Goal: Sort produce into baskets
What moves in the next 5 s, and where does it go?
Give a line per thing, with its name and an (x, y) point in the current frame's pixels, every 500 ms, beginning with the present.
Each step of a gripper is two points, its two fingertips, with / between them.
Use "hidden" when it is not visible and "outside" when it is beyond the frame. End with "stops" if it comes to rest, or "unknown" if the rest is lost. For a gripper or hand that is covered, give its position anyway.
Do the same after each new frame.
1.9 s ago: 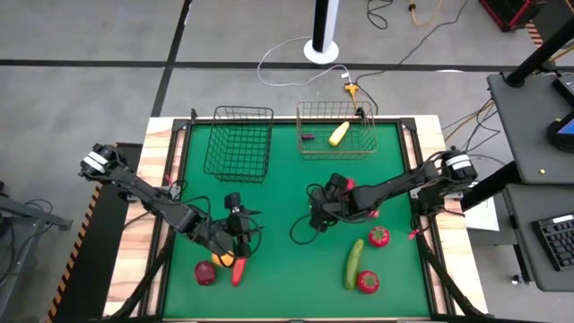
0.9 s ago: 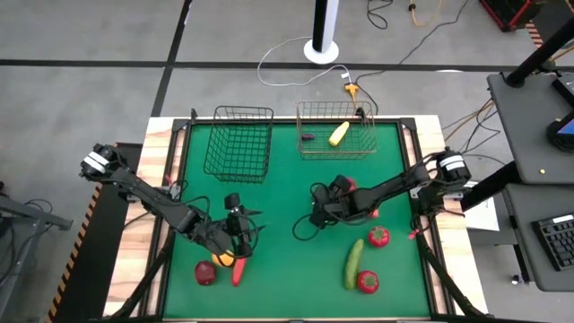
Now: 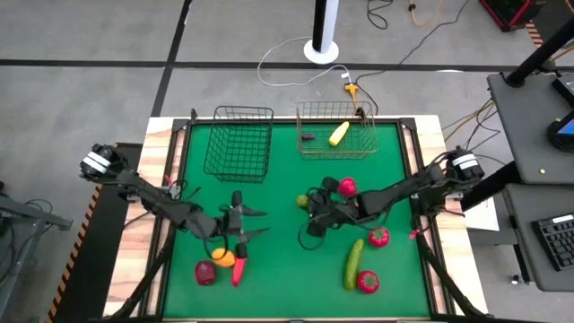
green lime: (303, 201) (287, 212) (287, 212) (287, 211) (286, 211) (279, 203) (256, 170) hidden hidden hidden hidden
robot's left gripper: (269, 216)/(270, 228) (268, 209)/(270, 224) (278, 205)/(281, 224) (286, 205)/(290, 223) (287, 208)/(289, 217) (280, 200)/(282, 209) (254, 162)/(258, 171) (248, 144)/(250, 153) (243, 134)/(247, 141) (244, 139)/(247, 145) (245, 135)/(250, 144)
robot's right gripper: (301, 208)/(304, 198) (286, 216)/(288, 206) (286, 216)/(287, 205) (286, 217)/(287, 206) (286, 217)/(288, 204) (292, 213)/(296, 192) (304, 195)/(311, 176) stops

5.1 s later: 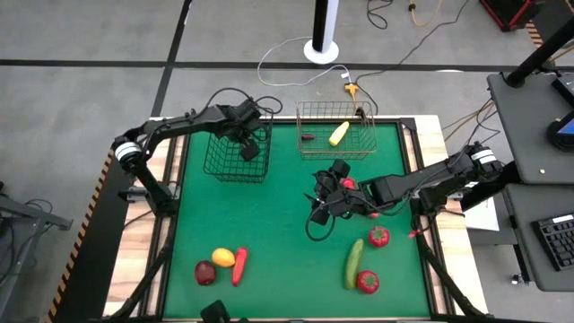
bright red apple: (347, 187) (347, 187) hidden hidden hidden hidden hidden (316, 193) (296, 211) (290, 215) (290, 215)
robot's left gripper: (245, 135)/(251, 144) (246, 134)/(252, 144) (253, 168)/(256, 180) (243, 181)/(248, 194) (245, 184)/(250, 197) (245, 182)/(251, 195) (245, 182)/(251, 195) (253, 193)/(257, 206) (263, 203)/(265, 218) (276, 208)/(279, 227) (282, 206)/(286, 226)
robot's right gripper: (304, 193)/(312, 176) (311, 193)/(320, 177) (345, 190)/(358, 179) (344, 192)/(360, 179) (341, 194)/(357, 183) (339, 194)/(354, 183) (340, 192)/(352, 184) (308, 204)/(314, 190) (293, 223)/(293, 205) (290, 226)/(289, 208) (291, 226)/(289, 208)

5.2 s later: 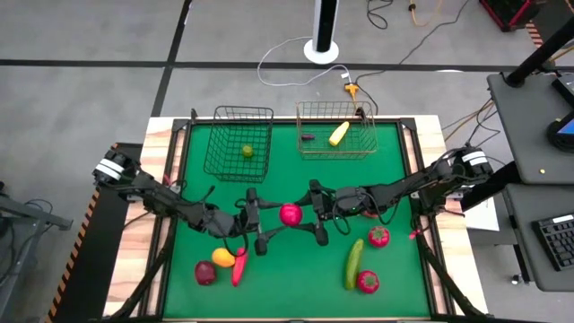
bright red apple: (291, 214) (291, 214) (273, 188) (255, 161) (237, 134) (239, 135) (240, 135) (239, 135) hidden (235, 134) (235, 134)
robot's left gripper: (284, 206)/(288, 225) (286, 207)/(289, 222) (281, 203)/(284, 217) (238, 151)/(245, 163) (231, 128)/(239, 138) (234, 131)/(241, 141) (234, 124)/(243, 135) (234, 123)/(244, 136) (239, 131)/(250, 145) (250, 167)/(257, 184) (249, 181)/(254, 200)
robot's right gripper: (291, 226)/(289, 208) (291, 226)/(289, 208) (294, 225)/(292, 201) (299, 212)/(299, 189) (297, 215)/(298, 192) (298, 216)/(298, 192) (298, 216)/(299, 193) (298, 216)/(299, 193) (300, 213)/(304, 192) (338, 210)/(348, 191) (356, 215)/(363, 198)

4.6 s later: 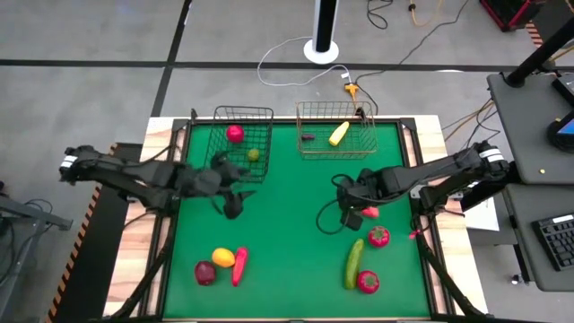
orange-red carrot: (361, 209) (361, 209) (361, 209) (361, 210) (360, 210) (347, 210) (332, 204) (333, 173) (334, 142) (337, 127) (339, 125)
robot's left gripper: (251, 173)/(256, 190) (250, 181)/(255, 200) (252, 182)/(257, 201) (252, 183)/(257, 202) (259, 186)/(264, 205) (263, 183)/(269, 203) (260, 177)/(267, 196) (246, 194)/(253, 211) (238, 211)/(244, 228) stops
robot's right gripper: (345, 213)/(353, 194) (358, 215)/(365, 199) (354, 217)/(361, 200) (353, 218)/(359, 202) (352, 214)/(354, 207) (349, 213)/(350, 209) (317, 211)/(317, 206) (298, 172)/(299, 167) (317, 138)/(318, 133) (332, 125)/(333, 121) (331, 127)/(332, 122)

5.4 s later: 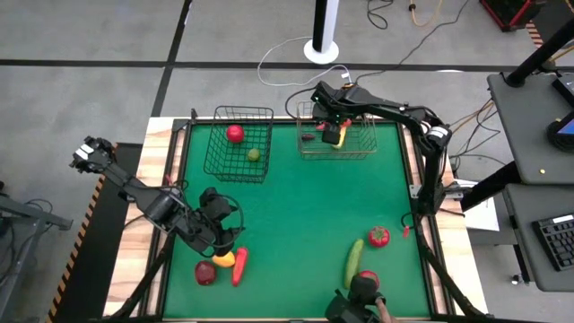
yellow-orange mango: (223, 257) (223, 257) (223, 257) (223, 257) (223, 257) (226, 234) (230, 206) (233, 177) (234, 150) (231, 148) (234, 144)
robot's left gripper: (239, 211)/(245, 228) (239, 226)/(243, 244) (232, 247)/(232, 265) (226, 251)/(226, 269) (223, 249)/(225, 267) (223, 245)/(224, 259) (237, 211)/(240, 226) (233, 164)/(238, 178) (236, 145)/(239, 158) (233, 145)/(237, 155) (234, 138)/(241, 149)
robot's right gripper: (329, 128)/(331, 119) (328, 123)/(331, 113) (319, 139)/(322, 129) (312, 156)/(314, 144) (311, 155)/(313, 144) (311, 156)/(313, 144) (306, 169)/(307, 158) (301, 180)/(301, 168) (304, 187)/(303, 175) (305, 191)/(305, 178) (306, 198)/(305, 185)

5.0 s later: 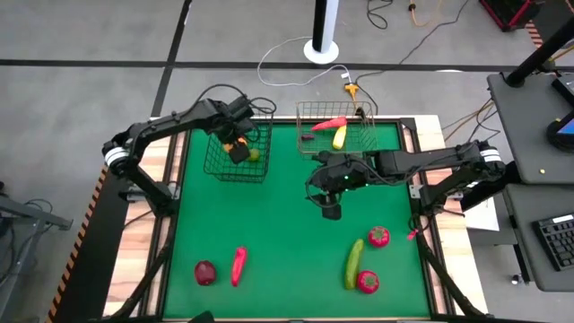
robot's left gripper: (234, 138)/(241, 149) (233, 138)/(240, 151) (240, 158)/(245, 170) (244, 183)/(250, 198) (243, 185)/(249, 201) (242, 182)/(249, 198) stops
robot's right gripper: (306, 198)/(305, 185) (308, 199)/(307, 186) (326, 213)/(327, 201) (357, 218)/(363, 208) (376, 233)/(386, 222) (379, 238)/(396, 224) (377, 237)/(395, 227) (373, 240)/(390, 229) (374, 243)/(390, 231) (375, 242)/(389, 231) (342, 214)/(355, 201)

